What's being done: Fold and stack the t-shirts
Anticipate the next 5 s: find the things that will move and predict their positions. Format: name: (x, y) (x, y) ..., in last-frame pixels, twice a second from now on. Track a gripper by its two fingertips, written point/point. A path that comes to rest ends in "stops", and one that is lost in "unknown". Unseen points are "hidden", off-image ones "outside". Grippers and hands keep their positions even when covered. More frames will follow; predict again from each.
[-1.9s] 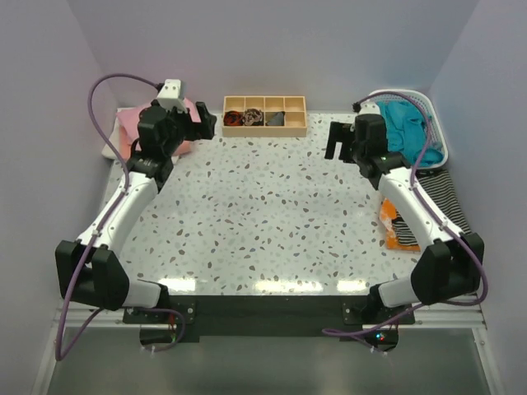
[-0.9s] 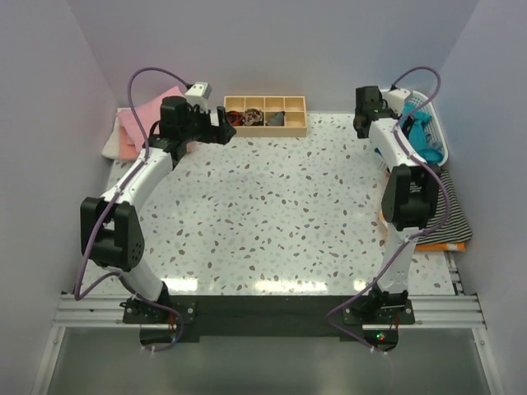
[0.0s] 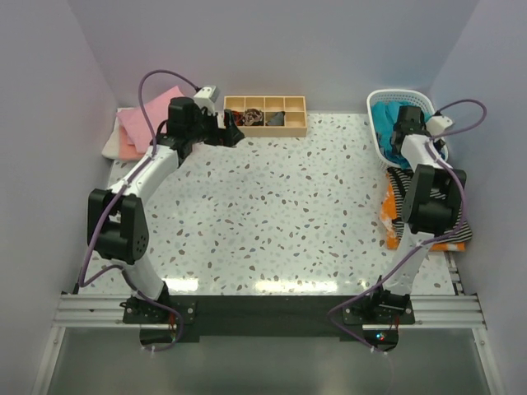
teal t-shirt: (405, 133) (402, 132) (348, 124) (276, 191) (282, 252) (292, 201) (294, 193) (294, 193) (295, 191) (303, 188) (330, 216)
robot's left gripper: (222, 132)/(243, 136) (225, 132)/(246, 136) (225, 130)/(246, 133) (207, 128)/(232, 129) (203, 145)/(228, 146) (207, 153)/(229, 155) (225, 188)/(240, 188) (234, 193)/(248, 194) (237, 198)/(249, 198) (237, 189)/(250, 190) (256, 170)/(269, 172)
robot's right gripper: (420, 155)/(428, 163) (394, 146)/(394, 146) (315, 95)/(315, 95) (306, 133)/(306, 133) (302, 138)/(302, 138) (325, 101)/(335, 103) (296, 164)/(322, 162) (276, 227)/(299, 213) (292, 222)/(294, 220) (343, 159)/(343, 159) (379, 183)/(379, 183)

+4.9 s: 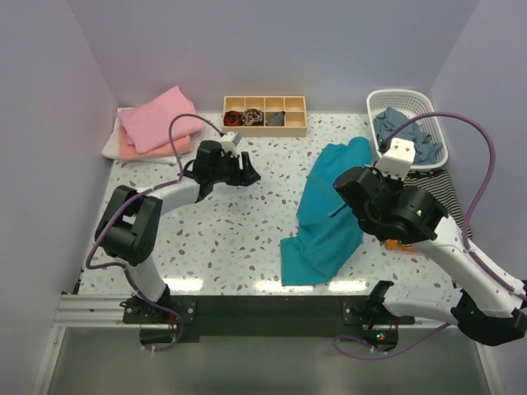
teal t-shirt: (329, 216) (337, 216) (313, 213) (281, 208) (262, 206) (262, 207) (262, 208) (262, 208) (262, 208) (262, 198) (264, 181)
robot's left gripper: (247, 176)/(260, 177) (304, 165)/(314, 170) (324, 185)/(324, 185) (243, 142)/(243, 142) (200, 226)/(227, 225) (207, 195)/(234, 194) (226, 155)/(250, 155) (229, 158)/(252, 159) (234, 165)/(240, 166) (235, 164)/(235, 164) (207, 115)/(207, 115)
robot's right gripper: (377, 182)/(377, 182) (383, 186)/(383, 186) (380, 190)/(380, 190) (361, 178)/(361, 178) (343, 182)/(343, 182) (345, 180)/(345, 180) (347, 177)/(347, 177) (347, 176)/(347, 176) (346, 177)/(346, 177) (349, 176)/(349, 176) (358, 162)/(358, 162)

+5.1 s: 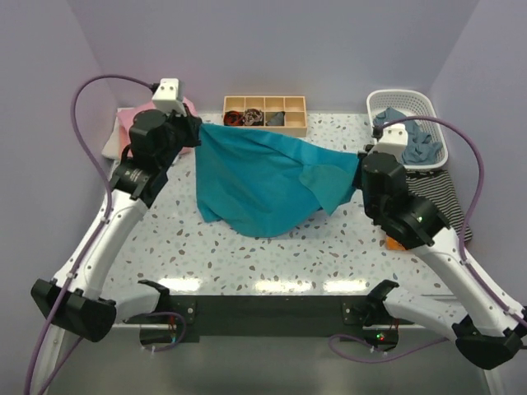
teal t-shirt: (267, 177) (275, 188) (257, 233) (270, 238) (273, 217) (275, 212) stops
robot's left gripper: (199, 118)/(199, 118) (90, 129)/(90, 129) (126, 142)/(126, 142) (186, 170)/(186, 170) (188, 149)/(188, 149) (184, 149)/(195, 147) (209, 152)/(219, 151) (217, 179)/(225, 178) (213, 178)/(221, 177) (198, 143)/(212, 140) (193, 156)/(207, 151)
robot's right gripper: (365, 160)/(365, 160) (418, 151)/(418, 151) (393, 154)/(393, 154) (343, 173)/(343, 173) (336, 145)/(336, 145) (332, 135)/(356, 139) (326, 169)/(343, 173) (330, 198)/(345, 201) (328, 200)/(346, 205) (322, 165)/(338, 173) (318, 167)/(332, 176)

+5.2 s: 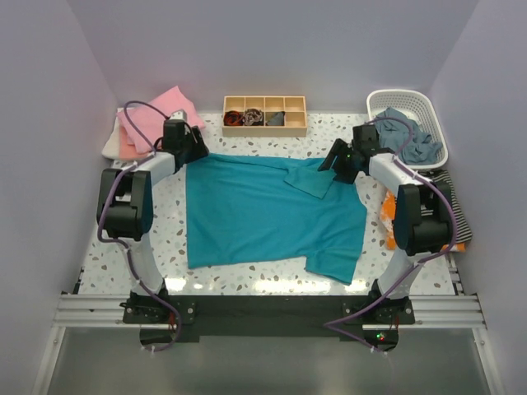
robot's left gripper: (193, 155)/(207, 150) (193, 154)/(207, 149) (200, 155)/(200, 155) (200, 155)/(200, 155) (200, 153)/(200, 153) (200, 153)/(200, 153) (200, 155)/(200, 155) (199, 155)/(199, 155) (205, 176)/(205, 176) (205, 189)/(205, 189) (205, 190)/(205, 190)
robot's right gripper: (319, 170)/(333, 178) (319, 172)/(332, 181) (320, 173)/(332, 181) (322, 180)/(332, 187) (323, 185)/(332, 190) (324, 183)/(330, 187) (325, 184)/(325, 184) (337, 170)/(337, 170) (346, 183)/(346, 183) (342, 194)/(342, 194) (345, 195)/(345, 195)

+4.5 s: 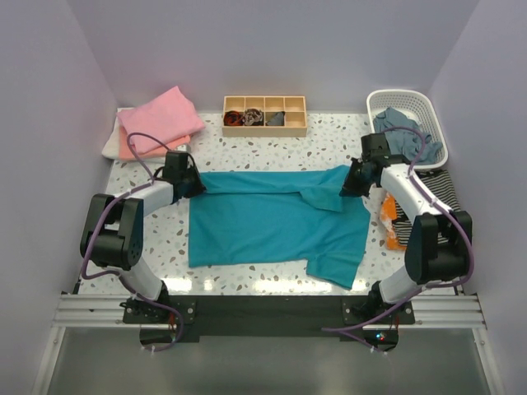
robot's left gripper: (205, 189)/(205, 189) (205, 190)/(205, 190) (195, 196)/(207, 192) (206, 175)/(217, 172) (206, 187)/(214, 184) (202, 189)/(210, 186) (207, 180)/(216, 177) (222, 177)/(231, 175) (223, 179)/(232, 177) (223, 181)/(232, 179) (223, 184)/(232, 182)
robot's right gripper: (342, 194)/(342, 194) (346, 196)/(346, 196) (354, 206)/(363, 209) (342, 179)/(350, 183) (341, 189)/(349, 193) (346, 187)/(354, 191) (327, 166)/(338, 168) (298, 195)/(309, 191) (300, 208)/(310, 203) (305, 211)/(308, 209) (309, 209)/(309, 209)

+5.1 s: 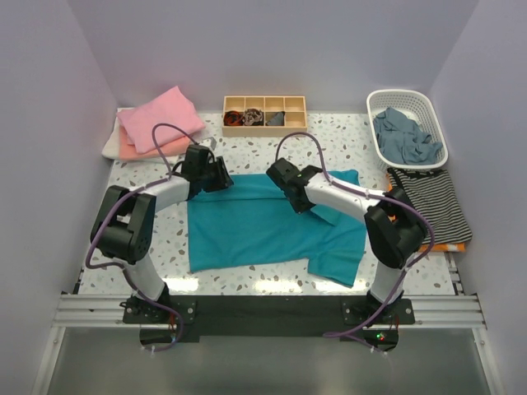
teal t-shirt: (279, 221) (279, 221) (279, 221) (279, 221) (279, 221) (278, 211) (277, 201) stops
robot's left gripper: (223, 185)/(233, 183) (225, 188)/(234, 186) (219, 185)/(229, 182) (208, 188)/(217, 185) (203, 185)/(213, 182) (207, 174)/(216, 171) (210, 154)/(219, 152) (189, 166)/(204, 162) (180, 216)/(198, 207) (188, 230)/(203, 221) (192, 231)/(204, 224)
robot's right gripper: (309, 206)/(309, 206) (308, 204)/(314, 200) (314, 197)/(327, 193) (321, 207)/(333, 207) (326, 197)/(340, 197) (326, 179)/(339, 181) (324, 164)/(336, 166) (337, 190)/(352, 195) (340, 235)/(355, 242) (338, 252)/(353, 260) (334, 261)/(341, 266)

